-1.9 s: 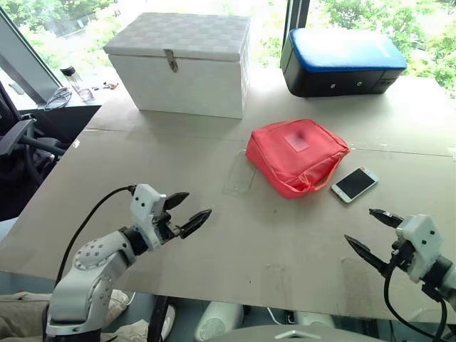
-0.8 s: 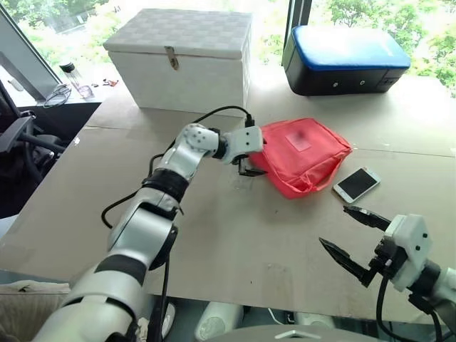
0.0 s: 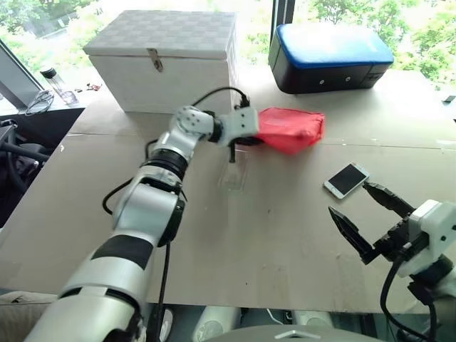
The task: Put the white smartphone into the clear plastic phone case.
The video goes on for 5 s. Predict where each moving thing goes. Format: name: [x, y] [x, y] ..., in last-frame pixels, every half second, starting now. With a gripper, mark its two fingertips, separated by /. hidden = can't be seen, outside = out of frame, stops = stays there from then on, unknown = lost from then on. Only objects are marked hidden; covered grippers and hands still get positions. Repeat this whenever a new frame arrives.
red fabric pouch: [285, 130] [181, 148] [127, 151] [131, 154] [130, 154] [130, 154] [130, 154] [127, 155] [129, 154] [127, 155] [123, 157]
clear plastic phone case: [234, 170] [239, 171] [242, 171] [242, 171] [244, 169] [247, 169] [247, 168] [263, 174] [273, 180] [270, 182] [271, 191]
left gripper: [266, 135]/[266, 140] [172, 168]/[174, 173] [140, 173]/[145, 182] [185, 156]/[198, 178] [232, 170]/[236, 188] [244, 173]/[250, 191] [251, 179]/[254, 186] [276, 184]/[278, 188] [286, 190]/[288, 194] [272, 190]/[274, 193] [266, 197]/[267, 201]
right gripper: [363, 184]/[328, 207] [363, 149]/[344, 182] [358, 140]/[346, 176] [355, 153]/[341, 190] [358, 160]/[339, 196] [359, 164]/[339, 199] [361, 174]/[342, 209] [362, 175]/[344, 211] [362, 175]/[343, 212] [362, 181]/[341, 217] [360, 183]/[337, 218]

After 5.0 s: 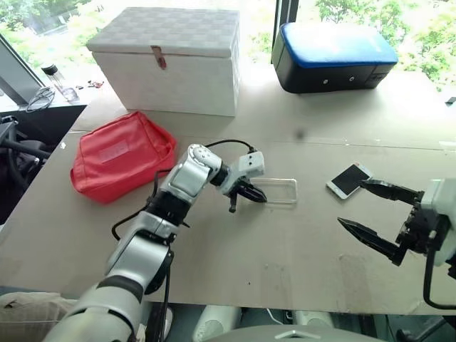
red fabric pouch: [123, 157] [126, 156] [128, 155] [121, 160] [118, 162] [114, 164] [113, 165] [108, 166] [117, 160] stops
clear plastic phone case: [271, 191] [273, 193] [274, 195] [269, 196] [266, 196] [263, 196] [263, 196] [260, 197] [266, 196] stops
white smartphone: [349, 180] [350, 181] [352, 182] [346, 180] [342, 180] [339, 179] [337, 178] [292, 167] [276, 181] [279, 188] [283, 190]
left gripper: [266, 197]/[267, 201] [263, 183]/[269, 196] [260, 168]/[271, 192] [261, 159]/[274, 188] [254, 143]/[267, 174] [251, 141]/[264, 172] [247, 140]/[260, 170] [228, 148]/[244, 175] [206, 161]/[225, 187] [198, 170]/[215, 199] [193, 178]/[206, 210]
right gripper: [360, 183]/[337, 218] [359, 176]/[335, 196] [359, 168]/[333, 174] [361, 172]/[338, 167] [357, 178]/[337, 168] [352, 182]/[330, 167] [346, 184]/[327, 168] [293, 156]/[280, 167] [263, 169]/[265, 192] [263, 176]/[269, 201] [268, 179]/[274, 203]

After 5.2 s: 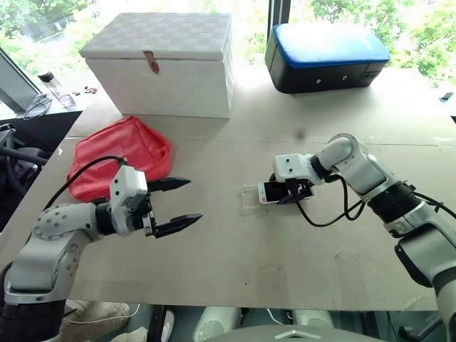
white smartphone: [285, 192] [284, 192] [285, 192] [286, 193] [285, 194] [284, 194] [286, 194] [288, 193] [287, 193] [276, 194] [268, 193]
left gripper: [191, 181]/[203, 214] [192, 179]/[204, 213] [194, 177]/[208, 210] [197, 175]/[211, 208] [199, 176]/[213, 210] [199, 175]/[212, 208] [207, 182]/[219, 208] [227, 198]/[231, 205] [240, 199]/[242, 202] [246, 195]/[247, 198] [232, 187]/[234, 189]
right gripper: [270, 180]/[276, 204] [269, 180]/[276, 204] [269, 180]/[277, 204] [269, 181]/[278, 206] [269, 181]/[277, 210] [265, 188]/[267, 201] [274, 187]/[274, 193] [306, 172]/[306, 176] [318, 181]/[318, 183] [303, 191]/[303, 194] [305, 187]/[305, 189]

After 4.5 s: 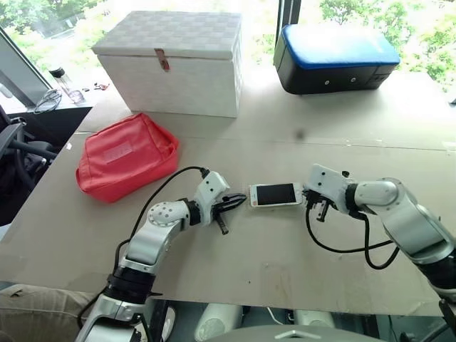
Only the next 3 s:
red fabric pouch: [128, 157] [126, 158] [126, 159] [128, 160] [131, 162] [133, 164] [130, 166]
clear plastic phone case: [275, 196] [267, 194] [262, 193] [262, 194] [263, 195] [263, 197] [261, 199]
white smartphone: [276, 194] [268, 193] [262, 191] [262, 193] [263, 194] [263, 196] [261, 199]
left gripper: [246, 195]/[247, 198] [232, 187]/[234, 189] [224, 181]/[225, 184] [235, 187]/[236, 189] [246, 192]/[247, 195] [251, 194]/[252, 198] [252, 196]/[252, 199]
right gripper: [303, 191]/[303, 194] [305, 187]/[305, 189] [305, 184]/[305, 187] [294, 187]/[294, 190] [283, 190]/[283, 193] [280, 195]/[280, 198] [280, 202]/[280, 204]

